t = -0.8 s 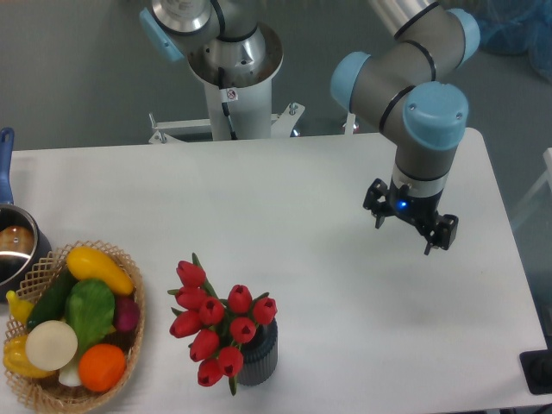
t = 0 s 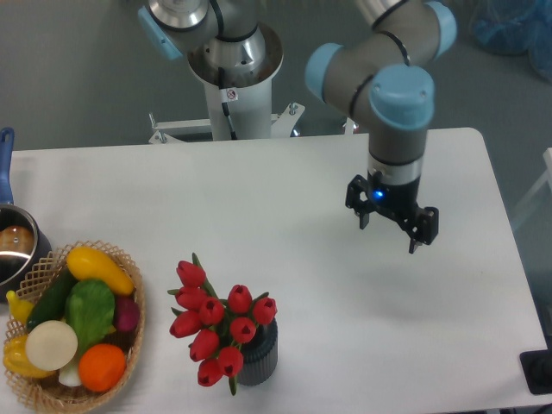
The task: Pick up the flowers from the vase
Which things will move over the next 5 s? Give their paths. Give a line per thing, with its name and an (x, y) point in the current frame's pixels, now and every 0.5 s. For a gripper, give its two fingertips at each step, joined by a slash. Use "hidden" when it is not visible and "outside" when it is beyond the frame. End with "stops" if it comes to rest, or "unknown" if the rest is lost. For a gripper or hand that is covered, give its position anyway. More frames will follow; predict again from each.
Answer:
red tulip bouquet: (222, 325) (222, 325) (222, 325) (222, 325) (222, 325) (222, 325) (219, 325) (213, 324) (219, 323) (240, 298) (256, 270)
gripper: (410, 245)/(365, 223) (363, 258)/(318, 236) (310, 270)/(267, 241) (281, 299)/(236, 263) (277, 315)/(234, 276) (276, 334)/(234, 293) (260, 338)/(219, 295) (239, 329)/(223, 313) (240, 323)/(233, 315) (257, 301)/(249, 293) (270, 279)/(261, 270)

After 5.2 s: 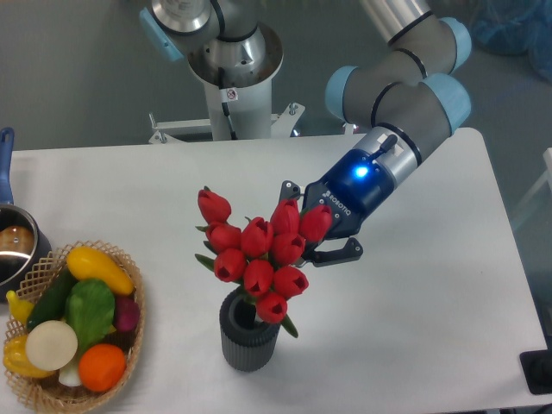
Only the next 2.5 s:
red tulip bouquet: (263, 258) (278, 245) (298, 240) (369, 239) (434, 256) (454, 278)
gripper: (277, 272)/(268, 263) (287, 263)/(277, 253) (299, 257)/(289, 247) (364, 248)/(355, 241) (456, 256)/(446, 253) (479, 262)/(471, 261)

